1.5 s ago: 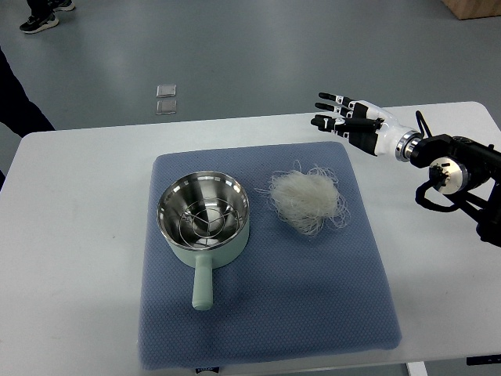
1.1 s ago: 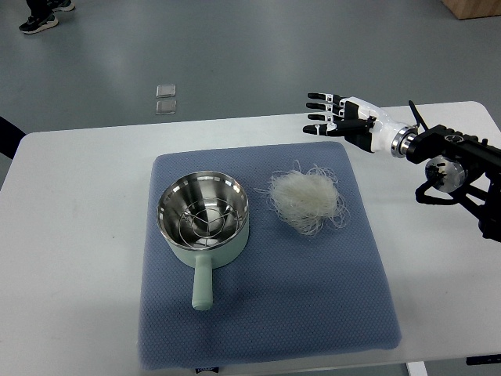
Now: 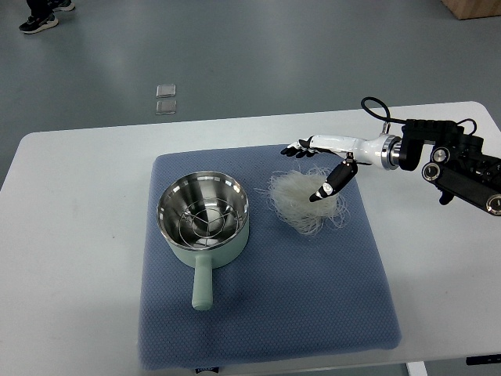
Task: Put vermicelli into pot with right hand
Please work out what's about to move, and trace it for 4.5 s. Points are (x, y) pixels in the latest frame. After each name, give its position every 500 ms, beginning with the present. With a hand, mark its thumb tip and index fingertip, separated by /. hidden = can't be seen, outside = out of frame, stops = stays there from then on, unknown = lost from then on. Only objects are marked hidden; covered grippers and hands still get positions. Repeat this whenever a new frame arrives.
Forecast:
white vermicelli bundle: (305, 199) (305, 200) (306, 202) (298, 177) (283, 135) (239, 149) (200, 181) (210, 211) (212, 218) (212, 218)
right robot hand: (311, 199)/(282, 153) (314, 212)/(283, 168) (312, 211)/(289, 174) (302, 179)/(287, 146) (288, 129)/(277, 96) (246, 142)/(232, 108) (209, 168)/(186, 127) (227, 161)/(196, 103) (268, 132)/(251, 87) (302, 121)/(288, 92)

